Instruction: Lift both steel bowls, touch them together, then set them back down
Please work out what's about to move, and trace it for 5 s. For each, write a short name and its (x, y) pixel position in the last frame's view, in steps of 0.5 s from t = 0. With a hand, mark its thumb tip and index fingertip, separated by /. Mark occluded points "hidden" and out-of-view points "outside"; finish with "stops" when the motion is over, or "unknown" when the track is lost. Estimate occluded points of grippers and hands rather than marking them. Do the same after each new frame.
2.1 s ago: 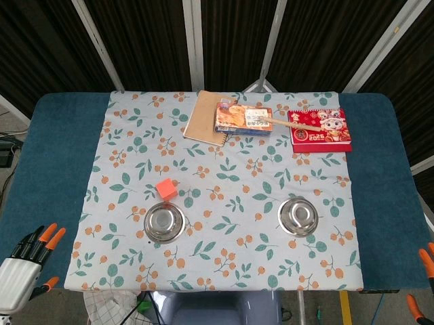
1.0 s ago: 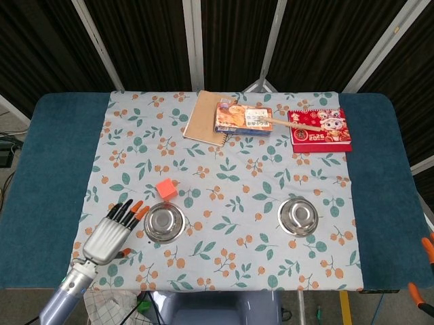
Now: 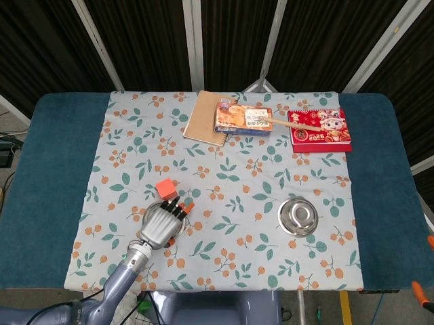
steel bowl: (163, 221) (159, 223) (159, 223) (159, 224) (163, 223) (162, 220) (154, 212) (133, 203) (125, 197) (125, 197) (129, 199)
left robot hand: (172, 241)/(193, 204) (167, 244)/(188, 204) (165, 246)/(183, 205) (161, 245)/(176, 204) (165, 242)/(176, 210) (165, 240)/(174, 206) (157, 233)/(168, 195) (138, 223)/(146, 186) (131, 217)/(138, 179) (130, 216)/(138, 179) (135, 219)/(142, 182)
right robot hand: (414, 282)/(429, 237) (414, 282)/(429, 237) (414, 283)/(429, 238) (414, 284)/(428, 238) (414, 284)/(429, 238) (408, 278)/(420, 233) (369, 256)/(370, 213) (313, 241)/(303, 202) (287, 238)/(276, 202) (294, 234)/(283, 199) (294, 235)/(283, 200)

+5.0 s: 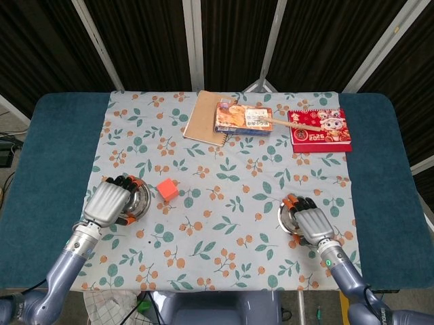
steel bowl: (129, 199) (130, 199) (131, 200) (136, 198) (158, 196) (172, 192) (194, 200) (208, 204) (214, 209) (211, 211) (208, 212)
steel bowl: (298, 217) (299, 218) (300, 217) (304, 211) (309, 196) (321, 176) (295, 186) (264, 199) (239, 209) (240, 204) (251, 200)
left robot hand: (135, 219)/(142, 182) (135, 218)/(142, 182) (136, 219)/(144, 183) (141, 218)/(149, 181) (161, 218)/(169, 179) (175, 217)/(180, 178) (194, 224)/(203, 189) (206, 229)/(217, 195) (211, 233)/(224, 200) (207, 235)/(220, 204) (203, 235)/(218, 205)
right robot hand: (294, 235)/(283, 200) (294, 234)/(285, 198) (292, 233)/(286, 203) (298, 226)/(293, 196) (303, 208)/(305, 176) (325, 180)/(325, 155) (301, 188)/(296, 164) (267, 200)/(263, 176) (241, 211)/(237, 185) (243, 207)/(240, 182) (253, 201)/(251, 177)

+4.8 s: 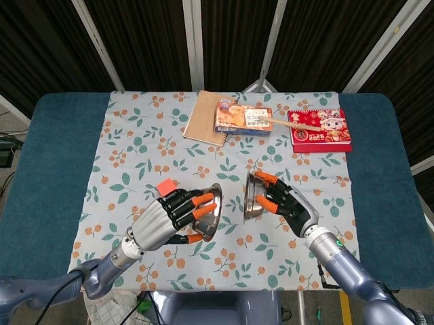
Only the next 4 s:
steel bowl: (206, 213) (210, 211) (217, 213) (215, 217) (188, 219) (174, 222) (165, 223) (162, 225) (162, 225)
steel bowl: (254, 196) (245, 206) (237, 211) (246, 207) (279, 195) (282, 208) (282, 218) (280, 224) (280, 225)
left robot hand: (203, 236)/(216, 205) (204, 234)/(220, 204) (212, 236)/(228, 209) (207, 240)/(225, 213) (182, 242)/(200, 215) (171, 243)/(190, 216) (164, 243)/(182, 214) (161, 244)/(184, 209) (157, 246)/(181, 208)
right robot hand: (257, 197)/(255, 173) (248, 207)/(244, 181) (239, 213)/(235, 186) (249, 210)/(245, 182) (276, 202)/(276, 173) (280, 224)/(273, 194) (280, 235)/(270, 201) (277, 239)/(269, 202) (266, 249)/(263, 211)

